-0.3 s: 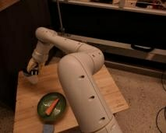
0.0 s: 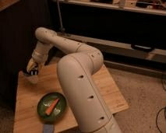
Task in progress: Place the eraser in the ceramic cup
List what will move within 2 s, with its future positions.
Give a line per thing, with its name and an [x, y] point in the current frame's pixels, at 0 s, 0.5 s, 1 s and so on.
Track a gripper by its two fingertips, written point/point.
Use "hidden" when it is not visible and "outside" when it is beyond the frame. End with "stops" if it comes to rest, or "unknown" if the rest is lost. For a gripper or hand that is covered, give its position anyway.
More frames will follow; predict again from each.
black and white eraser: [34, 72] [34, 72] [34, 72] [33, 72] [31, 72]
robot's right gripper: [34, 72]/[35, 72] [30, 73]/[38, 73] [25, 73]/[43, 72] [25, 72]/[43, 72] [25, 71]/[44, 70]

